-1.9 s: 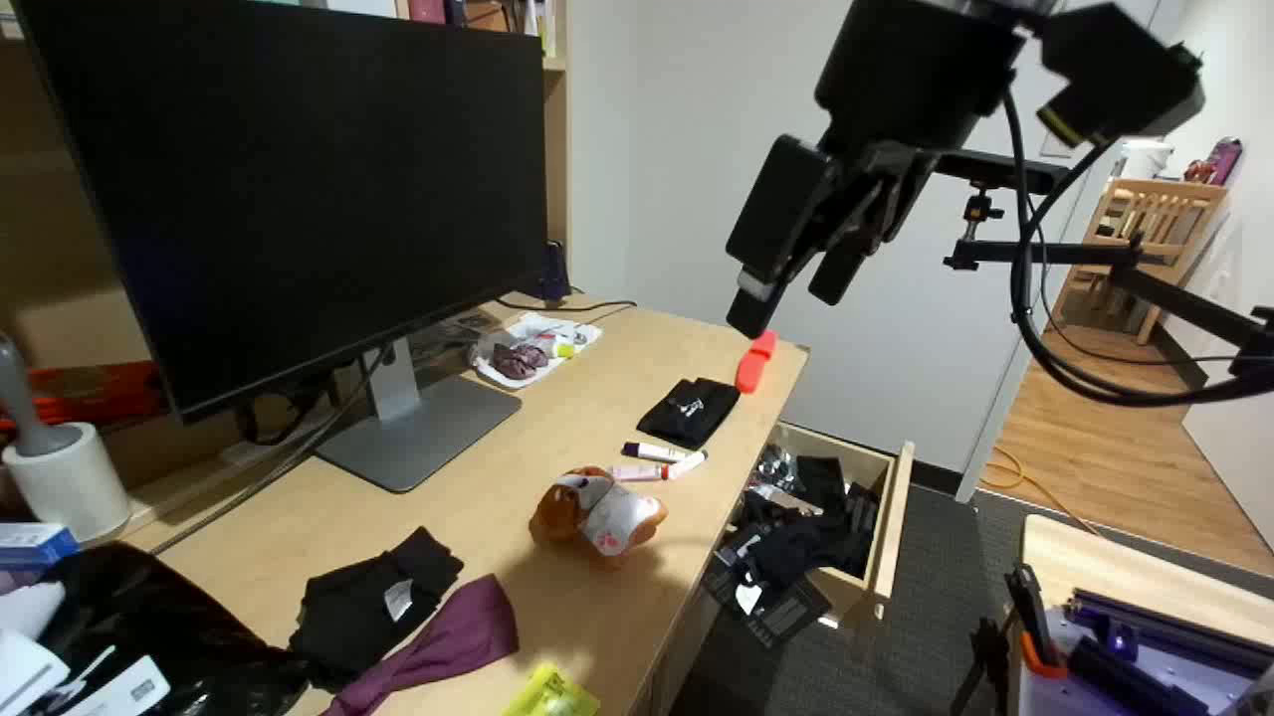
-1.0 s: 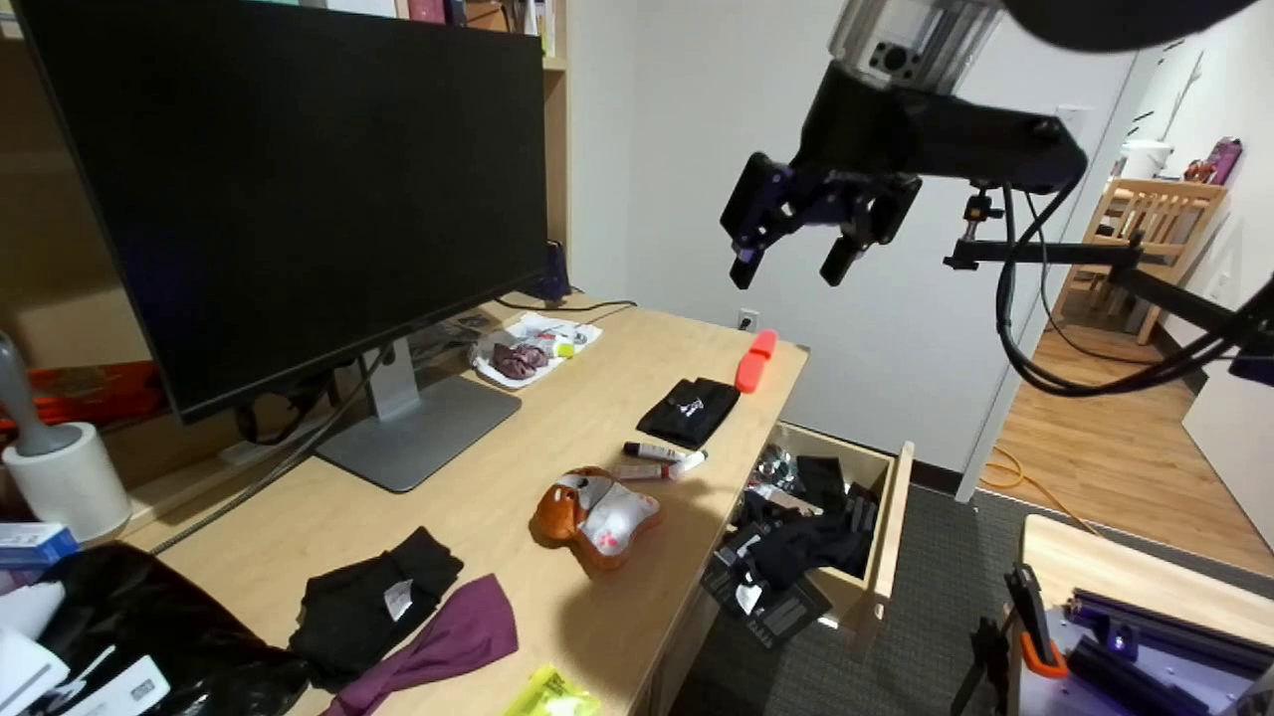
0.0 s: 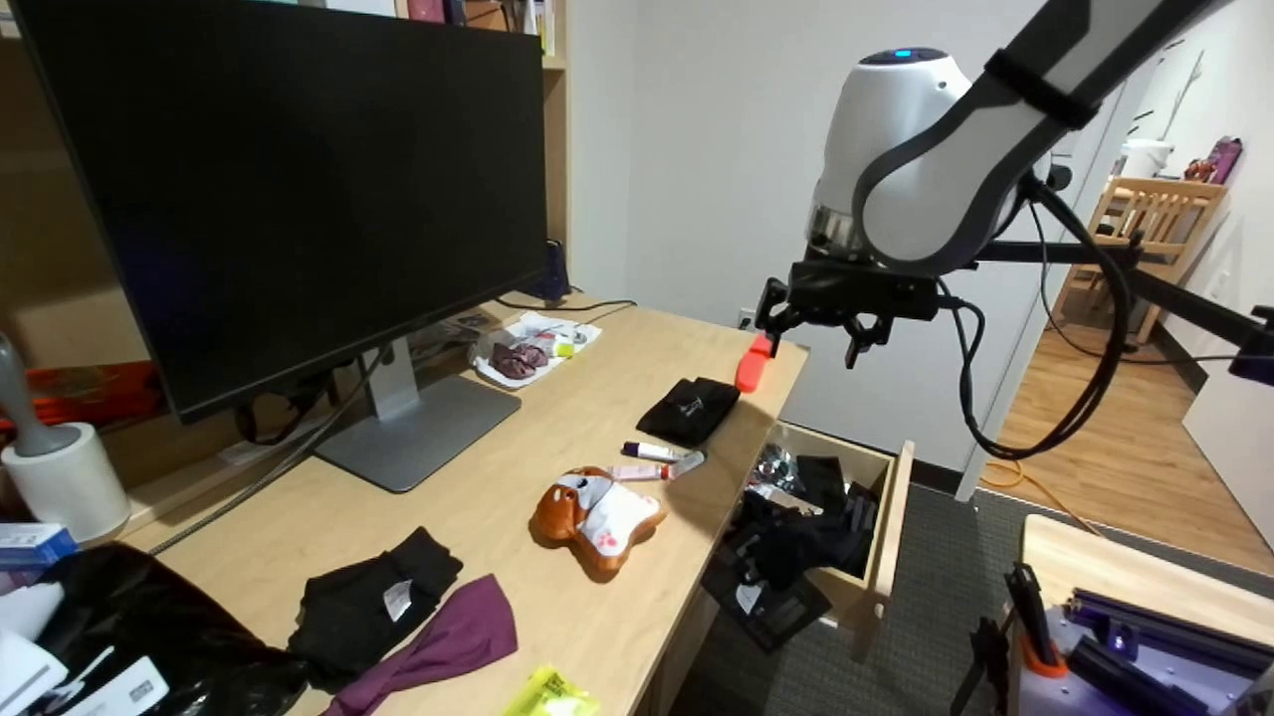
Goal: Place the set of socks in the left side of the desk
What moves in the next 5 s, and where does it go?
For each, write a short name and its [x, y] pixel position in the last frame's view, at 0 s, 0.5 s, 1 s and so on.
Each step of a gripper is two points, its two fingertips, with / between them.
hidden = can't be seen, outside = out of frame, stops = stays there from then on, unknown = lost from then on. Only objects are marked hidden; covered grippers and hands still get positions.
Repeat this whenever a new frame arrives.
gripper: [846, 364]/[776, 354] [839, 370]/[771, 359] [862, 411]/[795, 393] [872, 461]/[810, 440] [864, 501]/[804, 486] [843, 539]/[784, 525] [814, 540]/[761, 523] [798, 539]/[774, 529] [794, 517]/[791, 516] [808, 486]/[802, 484] [835, 481]/[812, 471]

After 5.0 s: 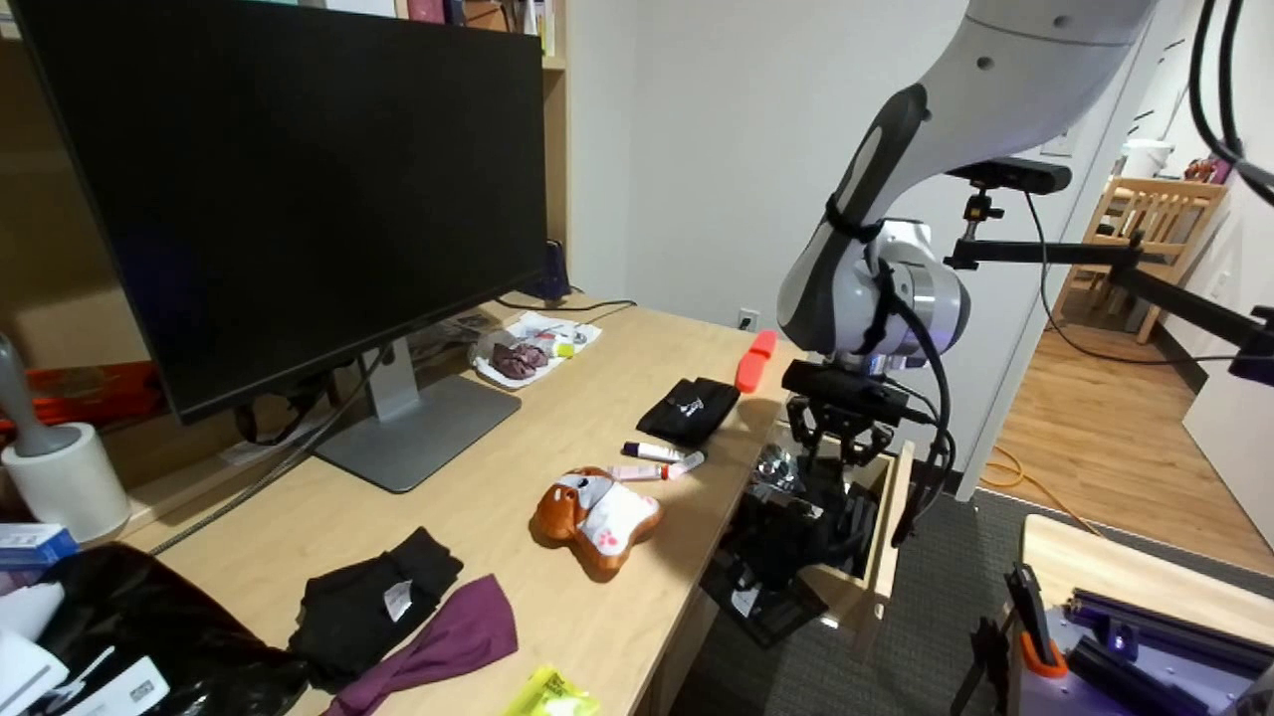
black gloves with cardboard tags: [778, 557] [778, 557] [778, 557] [778, 557] [778, 557] [780, 557] [782, 558] [783, 558] [789, 557] [801, 553] [809, 535]
gripper: [835, 481]/[812, 471] [862, 502]/[807, 480] [882, 520]/[818, 497] [844, 518]/[785, 490] [858, 536]/[800, 507] [845, 549]/[790, 519] [838, 563]/[803, 545] [824, 555]/[817, 551] [842, 533]/[836, 531] [866, 502]/[861, 500] [871, 479]/[865, 476]

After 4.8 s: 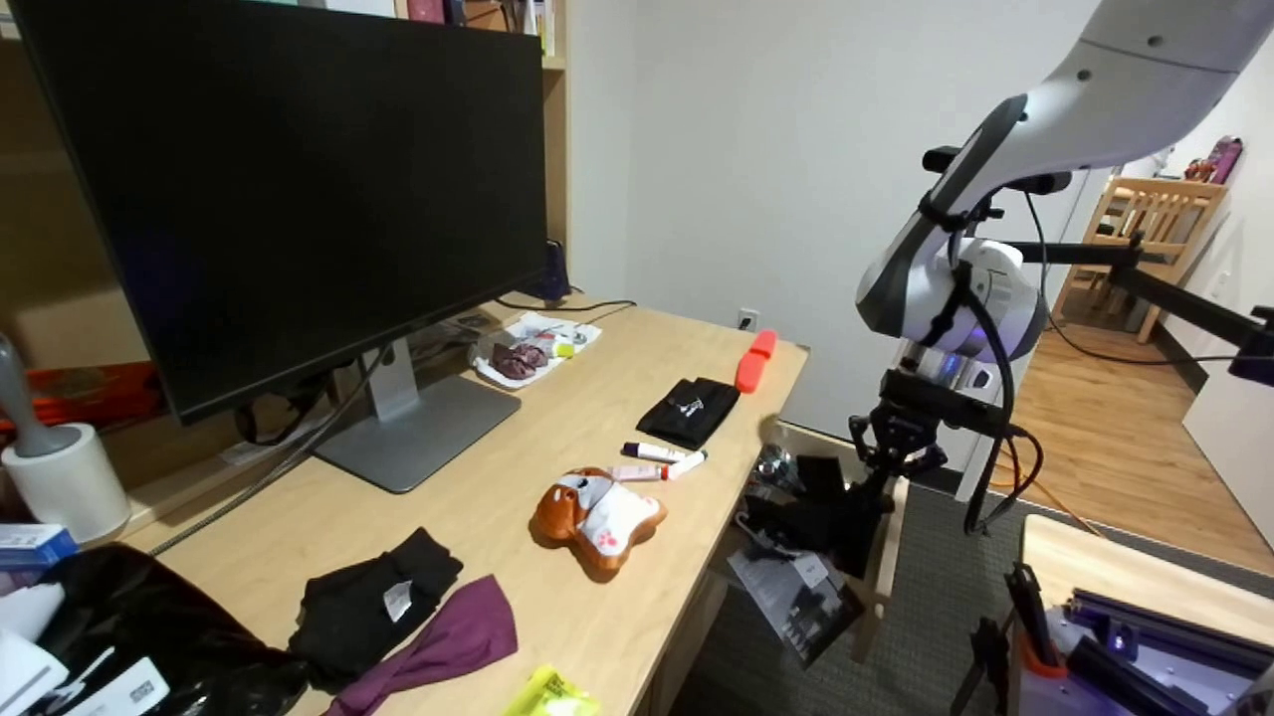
black gloves with cardboard tags: [808, 551] [810, 511] [798, 490] [776, 473] [747, 456] [714, 440] [643, 444] [563, 477] [496, 552] [454, 600] [448, 611]
gripper: [874, 493]/[870, 491] [843, 436]/[838, 434] [794, 389]/[789, 386] [796, 388]/[790, 385] [769, 359]/[763, 355] [744, 273]/[738, 268] [697, 235]/[692, 226] [581, 217]/[574, 203] [494, 354]/[486, 344] [413, 433]/[405, 427] [385, 425]/[361, 407]

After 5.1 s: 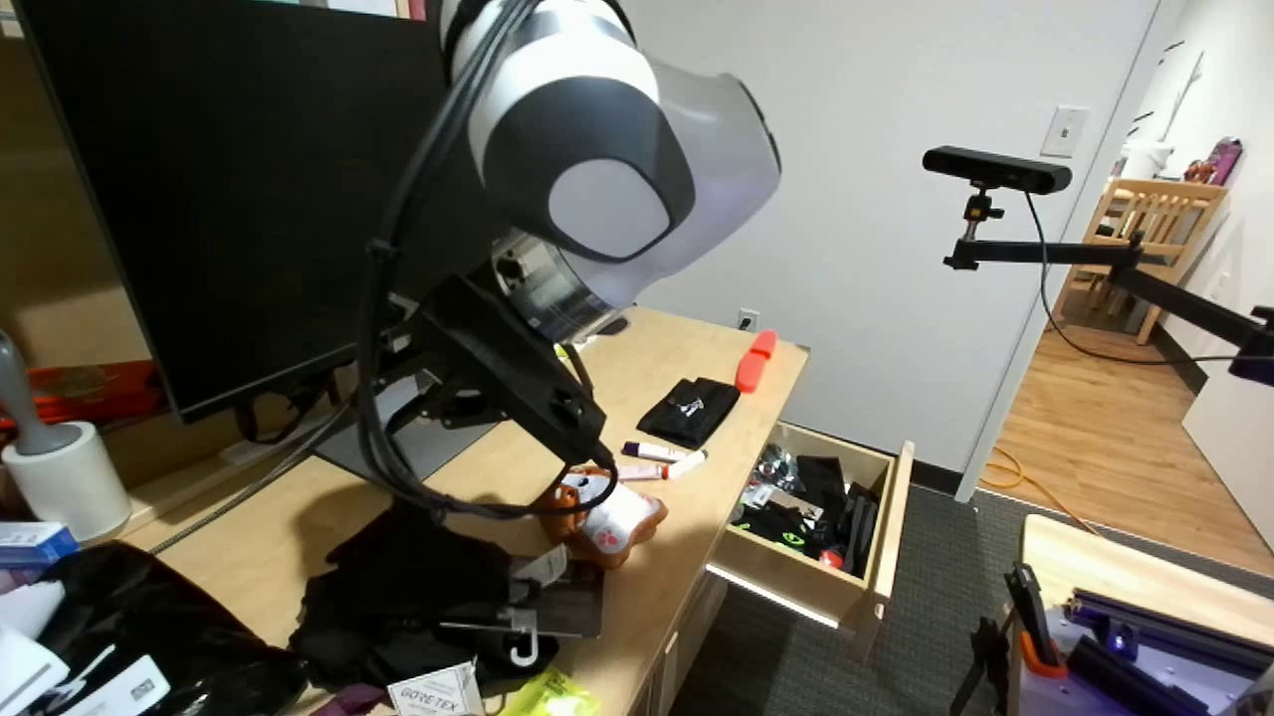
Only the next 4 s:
gripper: [386, 422]/[358, 401] [428, 406]/[360, 358] [499, 360]/[418, 309] [596, 338]/[523, 299] [676, 333]/[609, 307] [730, 336]/[663, 326] [749, 348]/[696, 362] [724, 361]/[698, 384] [723, 359]/[711, 391]

